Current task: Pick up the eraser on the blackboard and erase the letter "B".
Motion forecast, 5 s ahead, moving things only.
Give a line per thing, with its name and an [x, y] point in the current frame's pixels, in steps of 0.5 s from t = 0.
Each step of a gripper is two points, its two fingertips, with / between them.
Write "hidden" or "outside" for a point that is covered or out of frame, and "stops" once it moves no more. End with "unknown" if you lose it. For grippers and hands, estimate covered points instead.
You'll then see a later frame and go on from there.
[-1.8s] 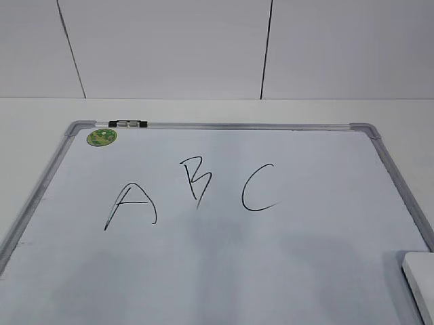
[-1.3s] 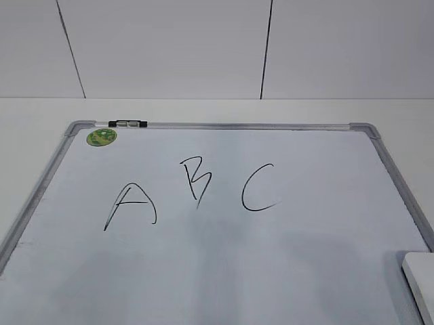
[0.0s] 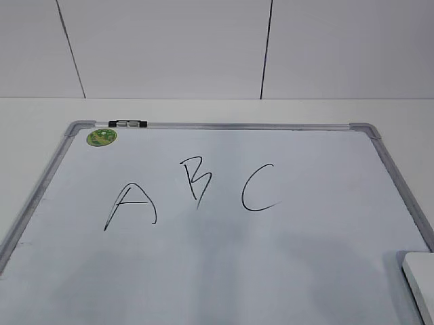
left gripper: outside outside outside outside [13, 188]/[0, 190] [28, 196]/[3, 198] [34, 200]/[10, 201] [38, 203]/[17, 204] [40, 203]/[23, 205] [40, 205]/[23, 206] [39, 207]/[21, 208]

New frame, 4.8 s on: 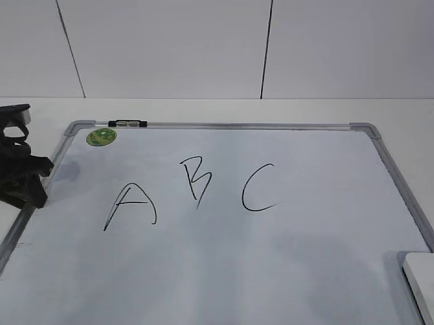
right gripper: outside outside outside outside outside outside outside [431, 306]/[433, 303] [433, 304]/[433, 301] [430, 303]/[433, 300] [422, 312]/[433, 309]

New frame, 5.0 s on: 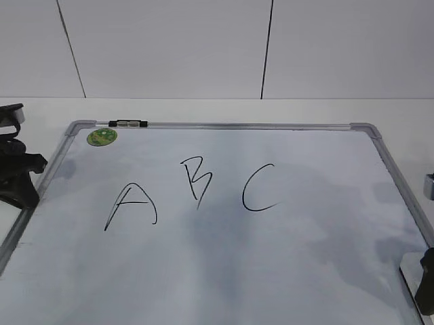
white board eraser: [424, 288] [424, 288] [424, 288] [358, 206] [303, 166] [257, 160] [211, 154] [210, 161] [203, 167] [194, 173] [186, 178]
right gripper: [422, 312]/[433, 309] [418, 317]/[433, 313] [417, 317]/[433, 313] [338, 215]/[381, 209] [278, 167]/[329, 160] [234, 161]/[280, 153] [189, 154]/[230, 146] [189, 162]/[229, 153] [182, 171]/[222, 156] [174, 176]/[214, 161] [165, 181]/[206, 166]

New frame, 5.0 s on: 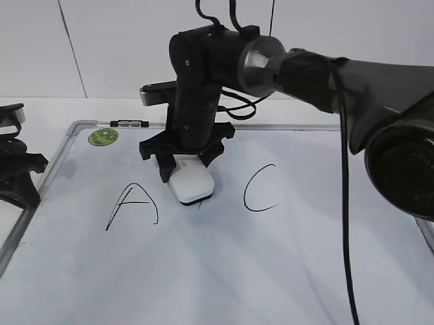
white board eraser: [186, 178] [191, 182] [192, 190] [200, 187] [223, 176] [227, 128] [276, 96] [378, 138] [424, 196] [415, 201] [407, 205]
right gripper: [165, 181]/[206, 166] [169, 187]/[210, 169] [170, 196]/[211, 175] [178, 193]/[219, 173] [202, 179]/[242, 163] [202, 130]/[249, 117] [246, 97]/[301, 86] [346, 139]/[400, 128] [395, 196]/[433, 191] [386, 202]/[431, 197] [378, 208]/[428, 202]

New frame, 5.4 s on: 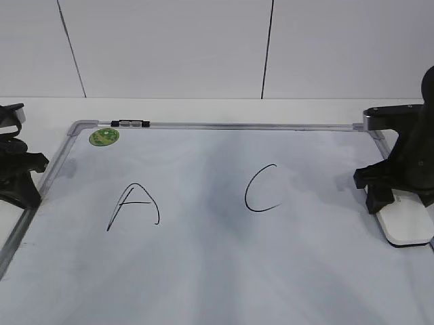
left gripper: [36, 207]/[26, 209] [36, 207]/[26, 209] [36, 207]/[26, 209] [36, 207]/[25, 209] [42, 196]/[11, 199] [19, 140]/[1, 142] outside outside outside outside outside
right gripper: [372, 213]/[427, 206] [374, 214]/[429, 208] [376, 204]/[429, 200] [379, 161]/[431, 159] [377, 139]/[428, 135] [398, 102]/[430, 97] outside outside outside outside outside

